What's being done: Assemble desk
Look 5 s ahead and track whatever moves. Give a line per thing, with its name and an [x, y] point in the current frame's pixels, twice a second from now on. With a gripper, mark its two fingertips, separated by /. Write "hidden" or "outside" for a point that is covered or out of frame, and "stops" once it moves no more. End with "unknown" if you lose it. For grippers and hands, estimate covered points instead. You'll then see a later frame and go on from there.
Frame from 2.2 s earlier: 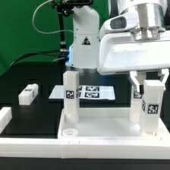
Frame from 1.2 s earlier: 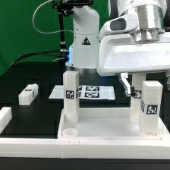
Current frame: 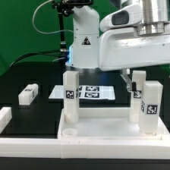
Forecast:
gripper: [136, 91]/[167, 87] [132, 98]/[164, 95] [132, 98]/[164, 95] [137, 97]/[160, 96] [143, 96]/[157, 98] [146, 97]/[157, 101] [145, 96]/[160, 104] [142, 96]/outside [139, 98]/outside [134, 99]/[167, 96] [143, 98]/[158, 98]

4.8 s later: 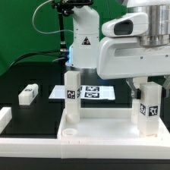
gripper: [140, 98]/[160, 97] [143, 98]/[159, 99] [146, 96]/[154, 100] [147, 94]/[158, 102] [144, 96]/outside [140, 100]/outside [145, 99]/[161, 100] [144, 98]/[157, 101] [143, 97]/[149, 102] [138, 98]/[164, 103] [134, 100]/[167, 102]

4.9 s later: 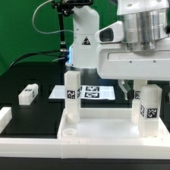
white desk leg: [150, 110] [150, 110] [150, 111] [150, 111] [150, 111] [150, 111] [150, 111] [147, 111] [142, 110] [137, 110] [137, 110]
white desk tabletop: [114, 127] [114, 127] [114, 127] [114, 127] [114, 127] [114, 127] [114, 127] [111, 126] [106, 125] [100, 124] [101, 124]
white desk leg: [73, 97] [73, 97] [73, 97] [73, 97] [73, 97] [73, 97] [73, 97] [73, 96] [74, 94] [74, 92] [74, 92]
gripper: [134, 99]/[166, 102] [141, 100]/outside [143, 100]/[159, 100] [142, 98]/[151, 102] [146, 98]/[149, 103] [144, 97]/[166, 104] [136, 98]/[168, 101] [138, 100]/[163, 100] [134, 100]/[150, 102] [129, 99]/[145, 102] [120, 76]/[151, 77]

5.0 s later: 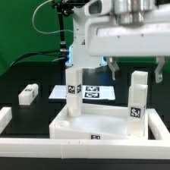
gripper: [120, 76]/[151, 77] [116, 72]/[149, 73] [91, 62]/[123, 61] [70, 51]/[104, 48] [39, 55]/[72, 51] [14, 58]/[45, 54] [12, 78]/[40, 75] [15, 80]/[40, 76] [10, 91]/[33, 89] [9, 94]/[31, 92] [14, 96]/[35, 95]

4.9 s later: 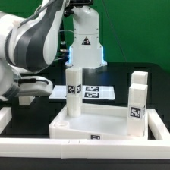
white desk leg: [28, 94] [28, 94] [29, 94] [30, 92] [28, 80] [22, 71] [16, 65] [13, 65] [46, 71] [48, 74] [52, 80]
gripper: [14, 96]/[35, 95] [15, 96]/[36, 95] [21, 96]/[30, 96] [21, 96]/[30, 96] [19, 76]/[29, 75] [13, 69]/[24, 68] [7, 52]/[20, 51] [4, 53]/[17, 53] [37, 55]/[51, 54] [37, 56]/[51, 56] [44, 60]/[58, 60]

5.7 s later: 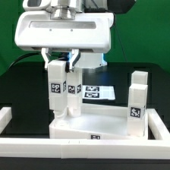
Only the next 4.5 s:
white desk leg: [58, 88] [59, 93] [60, 98] [61, 101] stops
gripper: [52, 71]/[65, 71] [55, 76]/[69, 77] [56, 83]/[69, 84] [56, 85]/[69, 87] [48, 84]/[77, 87] [48, 84]/[77, 87] [45, 81]/[75, 81] [48, 80]/[78, 79] [48, 89]/[76, 88] [49, 89]/[70, 88]

